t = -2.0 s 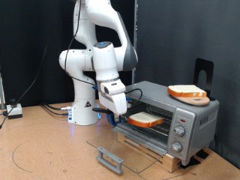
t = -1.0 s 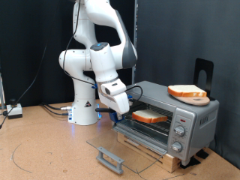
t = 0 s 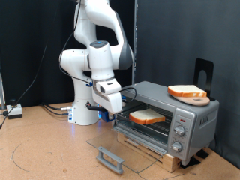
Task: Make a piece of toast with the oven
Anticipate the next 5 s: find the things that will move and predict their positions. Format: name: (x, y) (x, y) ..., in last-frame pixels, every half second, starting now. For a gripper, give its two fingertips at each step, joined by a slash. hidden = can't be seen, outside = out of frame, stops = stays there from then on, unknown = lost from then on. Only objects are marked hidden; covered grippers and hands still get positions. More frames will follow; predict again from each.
black-handled spatula with blue grip block: (109, 114) (99, 118) (93, 112) (91, 107) (91, 105) (106, 98) (116, 91) (126, 82) (136, 75) (141, 74) (141, 80)
gripper: (110, 118)/(106, 115) (98, 122)/(95, 119) (91, 116)/(90, 111) (88, 108)/(87, 104) (89, 108)/(88, 104) (106, 102)/(104, 98) (114, 95)/(110, 92) (129, 83)/(123, 82) (140, 75)/(133, 74) (144, 76)/(138, 74) (144, 81)/(137, 79)

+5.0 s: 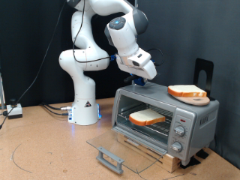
gripper: (144, 81)/(137, 79) (148, 82)/(137, 78) (147, 70)/(134, 69) (142, 70)/(131, 69) (125, 77)/(119, 75) (107, 83)/(102, 80) (106, 87)/(106, 81) (88, 106)/(101, 97) (91, 106)/(103, 91) (88, 109)/(100, 93) (81, 120)/(93, 102)

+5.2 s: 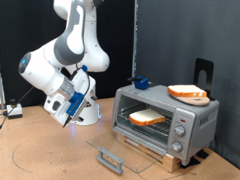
glass oven door with grey handle: (125, 150) (125, 150) (125, 150) (125, 150) (125, 149) (127, 138) (131, 130) (137, 123) (141, 119) (144, 118) (144, 118)
gripper: (82, 119)/(94, 101) (79, 131)/(91, 113) (74, 142)/(87, 125) (82, 148)/(94, 131) (96, 143)/(105, 126) (97, 125)/(102, 107) (100, 113)/(104, 94) (106, 104)/(110, 86) (115, 97)/(118, 79) (108, 104)/(115, 87) (103, 105)/(111, 88)

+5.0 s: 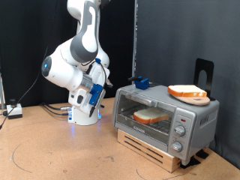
gripper: (103, 105)/(111, 88) (102, 104)/(109, 85) (101, 113)/(109, 93) (111, 113)/(117, 92) (121, 123)/(127, 101) (128, 120)/(132, 97) (138, 133)/(141, 110) (145, 124)/(144, 100) (155, 141)/(157, 118) (157, 154)/(160, 132) (158, 162)/(160, 140)

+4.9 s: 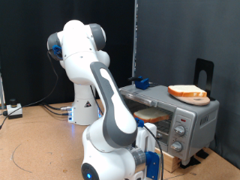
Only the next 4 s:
gripper: (157, 161)/(160, 139) (162, 162)/(165, 140) (169, 161)/(171, 140) (172, 161)/(174, 140) (174, 157)/(176, 140) (176, 150)/(176, 145) stops

